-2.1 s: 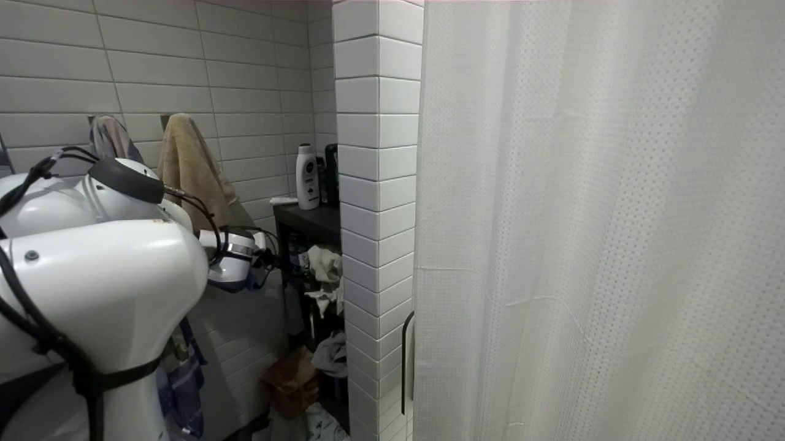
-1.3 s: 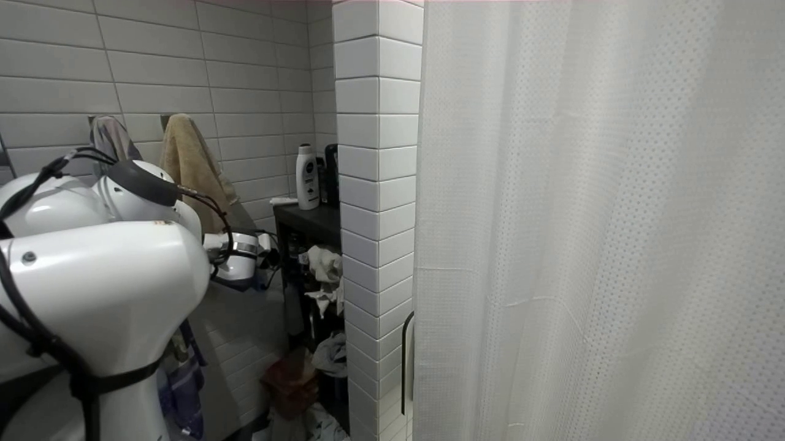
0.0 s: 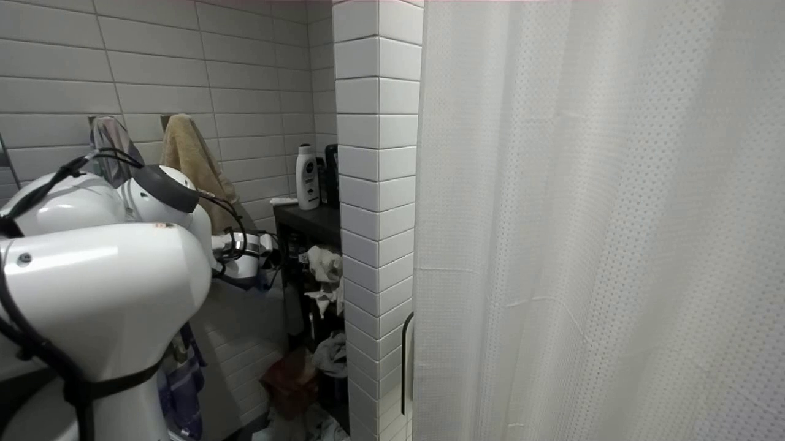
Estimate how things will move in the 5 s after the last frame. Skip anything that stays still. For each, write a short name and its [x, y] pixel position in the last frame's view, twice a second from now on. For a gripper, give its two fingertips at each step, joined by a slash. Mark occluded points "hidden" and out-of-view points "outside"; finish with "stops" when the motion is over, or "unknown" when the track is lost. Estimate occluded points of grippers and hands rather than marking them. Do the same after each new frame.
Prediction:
gripper: [309, 265]/[298, 260] [312, 265]/[301, 261] [312, 265]/[301, 261] [312, 265]/[301, 260] [314, 264]/[302, 260] [314, 264]/[303, 259] [314, 264]/[303, 260] [317, 260]/[313, 259] [315, 259]/[314, 259] [309, 259]/[308, 259] [302, 259]/[301, 259]

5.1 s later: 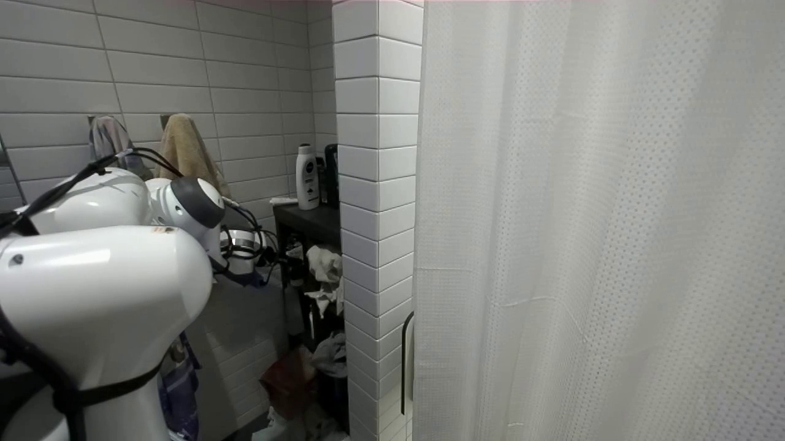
black and white toiletry tube: [293, 261] [282, 265] [275, 268] [267, 264] [254, 251] [249, 245] [248, 240] [248, 236] [250, 226] [256, 211] [266, 197]
beige towel: [193, 190] [188, 190] [186, 187] [185, 185] [183, 183] [183, 184] [184, 186] [185, 188] [194, 200] [201, 210] [201, 212]
gripper: [300, 260]/[299, 259] [286, 264]/[285, 263] [281, 267]/[279, 266] [274, 263]/[273, 263] [262, 248]/[261, 248] [256, 242]/[255, 242] [256, 236]/[256, 236] [258, 238]/[257, 237] [257, 224]/[257, 224] [263, 208]/[263, 207] [274, 194]/[274, 193]

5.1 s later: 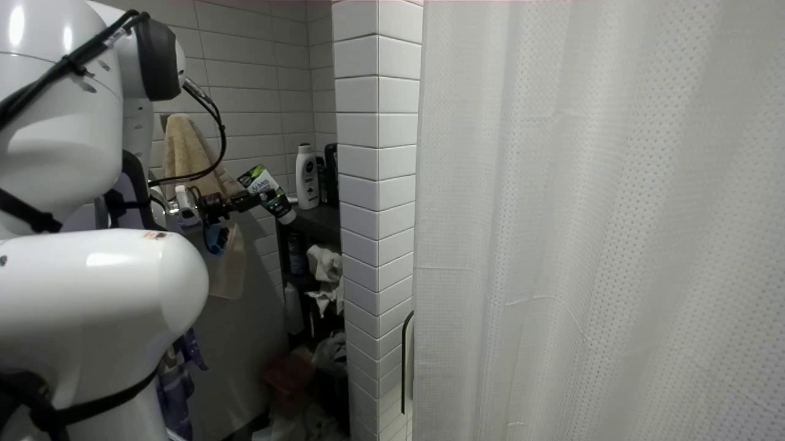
black and white toiletry tube: [267, 195] [272, 187] [280, 184] [288, 181] [290, 181] [291, 182] [292, 182] [293, 181] [299, 175] [302, 172] [307, 180]
gripper: [275, 192]/[275, 191] [280, 183]/[279, 182] [287, 176]/[286, 176] [294, 176]/[293, 175] [298, 179]/[297, 178] [297, 181]/[296, 180] [298, 182]/[296, 181] [298, 179]/[297, 179] [303, 173]/[301, 173] [306, 168]/[304, 168] [311, 175]/[310, 175]

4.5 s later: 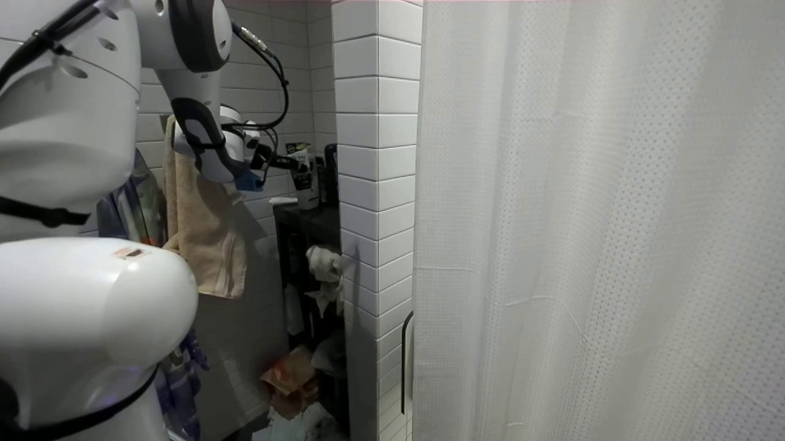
black and white toiletry tube: [302, 172] [306, 180] [309, 184] [311, 188] stops
gripper: [306, 168]/[304, 168] [311, 175]/[309, 175] [315, 179]/[313, 179] [316, 184]/[315, 184] [318, 190]/[316, 189] [319, 189]/[317, 189] [319, 189]/[317, 189] [319, 189]/[317, 189] [321, 191]/[311, 188] [317, 189]/[303, 186] [313, 184]/[300, 182]

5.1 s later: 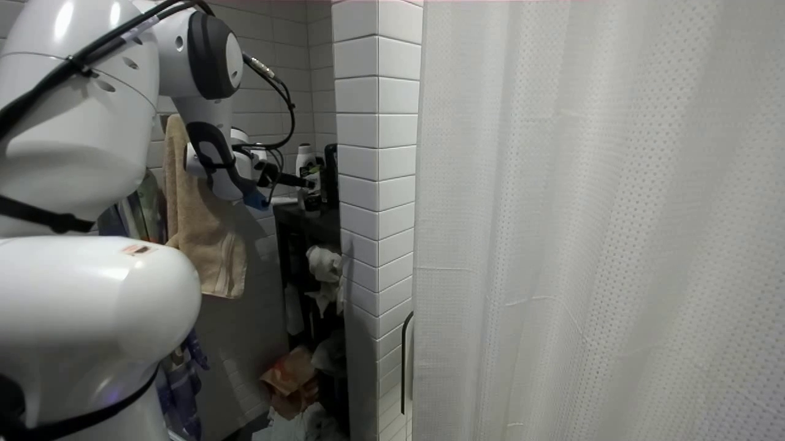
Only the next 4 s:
beige towel: [201, 214] [201, 214] [201, 214] [199, 214] [198, 212] [195, 207] stops
gripper: [313, 184]/[300, 182] [315, 179]/[304, 177] [311, 171]/[300, 167] [298, 176]/[288, 171] [281, 175]/[271, 170] [261, 186]/[252, 182] [249, 209]/[236, 207] [239, 231]/[220, 230] [244, 249]/[227, 247]

